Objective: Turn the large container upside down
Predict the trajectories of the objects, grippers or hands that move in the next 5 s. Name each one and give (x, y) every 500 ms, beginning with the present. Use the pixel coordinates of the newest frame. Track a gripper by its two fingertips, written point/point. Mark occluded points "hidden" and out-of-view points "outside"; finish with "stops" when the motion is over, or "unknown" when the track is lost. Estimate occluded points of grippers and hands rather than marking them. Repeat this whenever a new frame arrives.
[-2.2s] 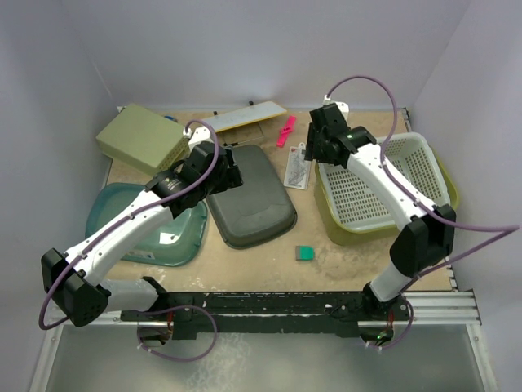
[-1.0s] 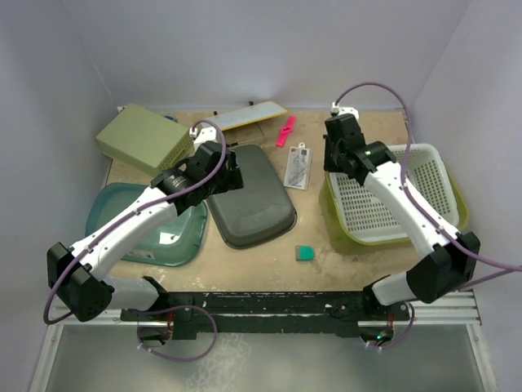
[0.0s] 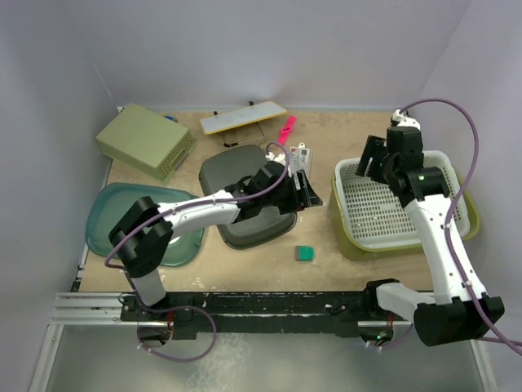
large olive green tub: (402, 208) (402, 208) (402, 208) (402, 208) (404, 208) (408, 208) (409, 209) (406, 201) (405, 196) stops
white perforated basket: (400, 201) (400, 201) (400, 201) (401, 201) (403, 201) (406, 201) (410, 196) (392, 185) (370, 207) (299, 282) (277, 297)
small green block: (304, 253) (304, 253) (304, 253) (304, 253) (304, 253) (304, 253) (304, 253) (304, 253) (304, 253) (279, 258) (268, 256)
robot's left gripper: (304, 206)/(320, 202) (310, 192)/(325, 186) (295, 185)/(309, 179) (319, 187)/(328, 182) (331, 186)/(337, 180) (339, 186)/(340, 185) (339, 187)/(340, 186) (337, 179)/(338, 178) (323, 177)/(330, 173) (304, 162)/(312, 157) (280, 148)/(291, 145)
robot's right gripper: (361, 166)/(385, 172) (355, 158)/(368, 171) (340, 161)/(349, 170) (340, 163)/(343, 167) (342, 163)/(345, 166) (345, 164)/(348, 167) (351, 157)/(355, 160) (355, 140)/(360, 141) (359, 109)/(359, 109) (342, 151)/(356, 150) (346, 183)/(368, 182)

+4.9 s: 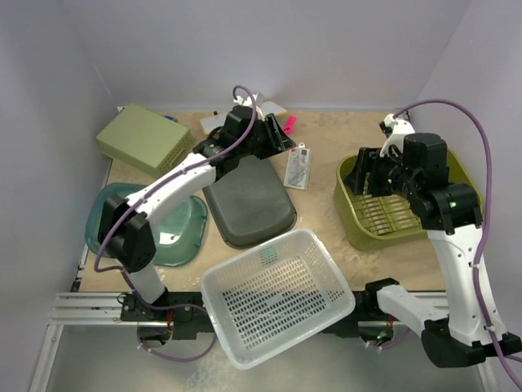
large olive green tub: (405, 195) (405, 195) (405, 195) (405, 195) (405, 195) (405, 195) (405, 195) (405, 195) (405, 195) (401, 175) (367, 124)
white perforated basket: (277, 297) (277, 297) (272, 292) (283, 265) (269, 220) (243, 148) (236, 152) (236, 155) (263, 145) (244, 145) (233, 146)
small green block: (268, 256) (268, 256) (267, 254) (266, 249) stops
robot's left gripper: (283, 148)/(294, 145) (249, 201)/(265, 208) (246, 242)/(258, 252) (259, 239)/(261, 241) (243, 190)/(246, 192) (211, 135)/(215, 136) (221, 148)/(223, 150) (236, 147)/(238, 149) (263, 133)/(265, 135) (239, 133)/(242, 134) (228, 137)/(231, 138)
robot's right gripper: (346, 179)/(368, 178) (344, 189)/(371, 196) (340, 186)/(366, 195) (343, 185)/(370, 194) (354, 181)/(379, 193) (350, 179)/(375, 191) (344, 182)/(368, 194) (344, 162)/(366, 175) (361, 144)/(377, 163) (367, 154)/(367, 155) (354, 95)/(354, 96)

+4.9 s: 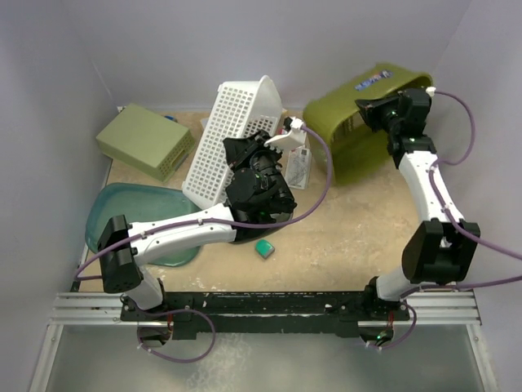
large olive green tub: (367, 123) (369, 125) (383, 141) (384, 155) (382, 167) (381, 162) (382, 141) (382, 140) (381, 139) (380, 135) (379, 134)
white perforated basket: (233, 145) (234, 147) (241, 153) (244, 155) (244, 156) (245, 158) (253, 164) (265, 173) (277, 180) (293, 190) (302, 203)
dark grey tub: (244, 193) (244, 193) (244, 193) (244, 193) (244, 193) (244, 193) (244, 193) (244, 191) (243, 190) (240, 187) (233, 181)
robot's left gripper: (228, 137)/(231, 138) (229, 138)/(232, 140) (239, 143)/(242, 145) (243, 146)/(245, 148) (244, 148)/(246, 149) (246, 150)/(248, 151) (253, 156)/(256, 158) (266, 166)/(268, 168) (275, 171)/(277, 173) (300, 182)/(301, 184) (324, 199)/(325, 207)
robot's right gripper: (357, 103)/(357, 103) (360, 111)/(360, 112) (372, 154)/(372, 154) (367, 171)/(365, 173) (361, 194)/(356, 209) (353, 192)/(352, 211) (348, 158)/(353, 176) (385, 181)/(404, 201) (375, 158)/(398, 168) (375, 121)/(397, 137) (400, 118)/(428, 138)

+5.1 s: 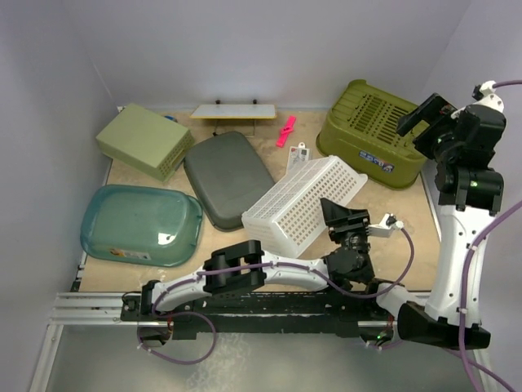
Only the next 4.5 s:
white perforated basket: (303, 205) (316, 215) (318, 218) (314, 239) (314, 241) (314, 241) (326, 233) (338, 224) stops
small green block: hidden hidden hidden hidden hidden (272, 258) hidden hidden (303, 234) (303, 234)
robot's left gripper: (326, 198)/(328, 207) (339, 208)/(349, 219) (337, 209)/(351, 224) (344, 212)/(366, 235) (323, 208)/(348, 230) (195, 183)/(226, 178) (172, 188)/(200, 174) (180, 185)/(208, 173) (189, 175)/(218, 167) (198, 169)/(228, 164)
robot's right gripper: (402, 119)/(430, 139) (406, 118)/(436, 138) (404, 122)/(433, 142) (400, 125)/(429, 145) (379, 136)/(407, 149) (271, 206)/(295, 195) (236, 282)/(257, 260) (267, 241)/(294, 228) (286, 185)/(319, 178) (363, 163)/(396, 176)

